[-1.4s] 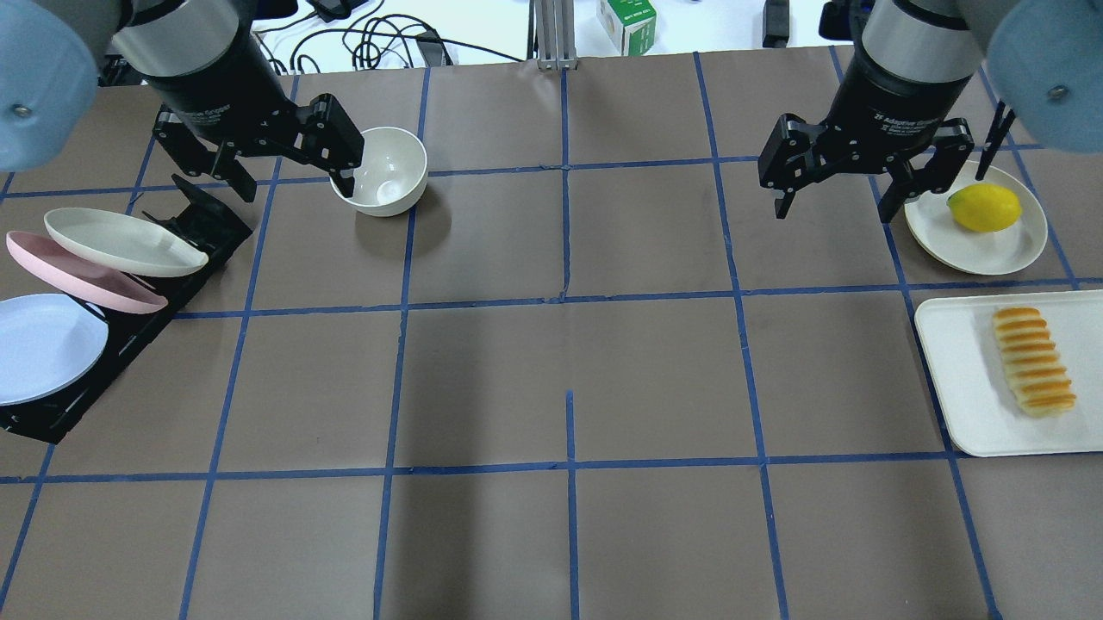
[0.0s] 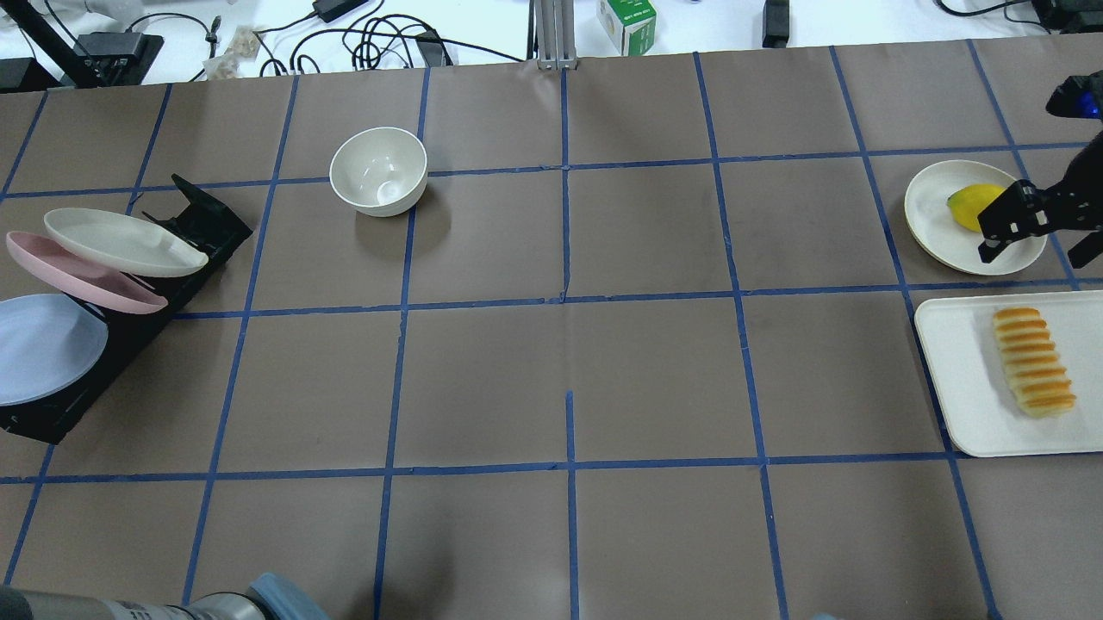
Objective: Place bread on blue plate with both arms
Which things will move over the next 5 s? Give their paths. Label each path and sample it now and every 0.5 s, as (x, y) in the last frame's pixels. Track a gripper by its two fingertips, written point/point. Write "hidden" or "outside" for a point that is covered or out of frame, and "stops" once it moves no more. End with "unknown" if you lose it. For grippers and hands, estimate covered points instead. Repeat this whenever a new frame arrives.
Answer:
blue plate: (31, 348) (31, 348) (31, 348) (31, 348) (25, 365) (15, 362) (4, 368) (2, 375) (55, 355) (223, 295) (450, 234)
ridged golden bread: (1034, 360) (1034, 360) (1034, 360) (1034, 360) (1034, 360) (1038, 363) (1047, 340) (1041, 298) (1004, 249) (930, 228) (846, 233)
robot's left gripper: outside outside outside outside outside outside outside outside outside (131, 304)/(131, 304) (375, 251)/(375, 251)
robot's right gripper: (984, 255)/(1068, 261) (1024, 298)/(1100, 302) (1022, 322)/(1091, 329) (1007, 332)/(1072, 340) (995, 344)/(1058, 353) (1020, 356)/(1048, 359) (1038, 337)/(1049, 338) (1032, 291)/(1041, 292) (994, 236)/(1005, 237) (922, 218)/(933, 220) (839, 221)/(849, 223)

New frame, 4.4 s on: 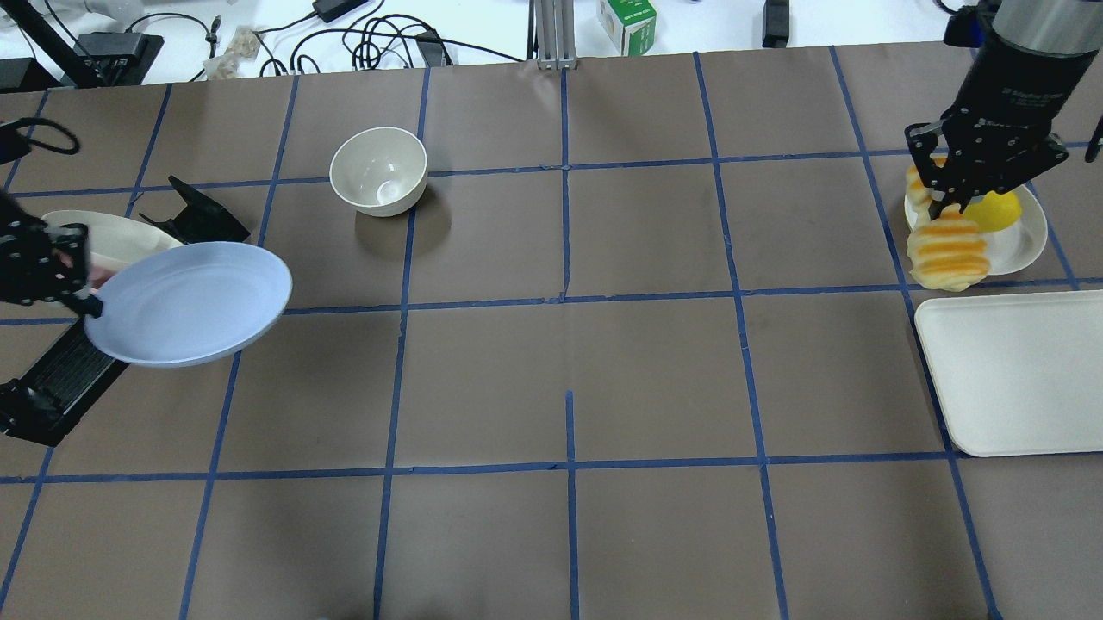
blue plate: (188, 305) (420, 239) (542, 265) (569, 290) stops
ridged golden bread: (943, 227) (857, 232) (798, 239) (720, 238) (652, 245) (594, 276) (575, 293) (564, 305) stops
robot's left gripper: (90, 317)/(90, 317) (348, 250)/(348, 250) (470, 278)/(470, 278) (502, 302)/(502, 302) (452, 284)/(491, 272) (350, 233)/(420, 231) (276, 197)/(359, 206) (253, 203)/(344, 207) (246, 213)/(339, 215) stops
robot's right gripper: (933, 219)/(944, 220) (848, 220)/(858, 222) (794, 224)/(804, 226) (713, 224)/(722, 226) (651, 224)/(659, 225) (590, 253)/(597, 253) (563, 274)/(570, 274) (556, 290)/(571, 291) (542, 290)/(584, 292) (549, 256)/(614, 262) (654, 203)/(731, 210)

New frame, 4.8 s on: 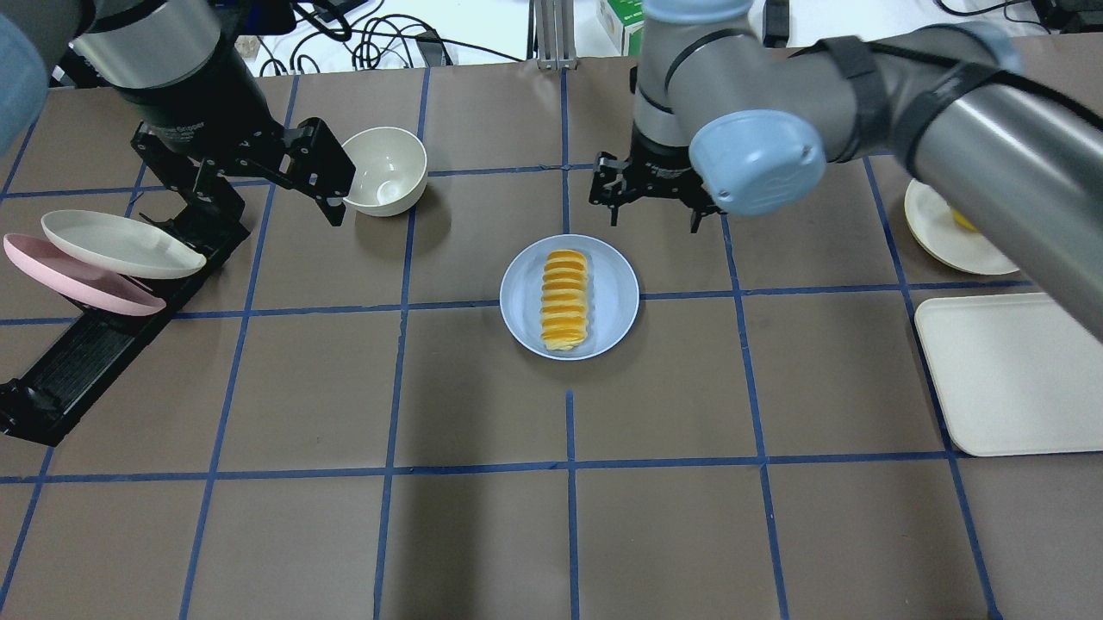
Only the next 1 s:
robot's right gripper: (618, 220)/(690, 227) (728, 185)/(812, 194) (771, 185)/(861, 198)

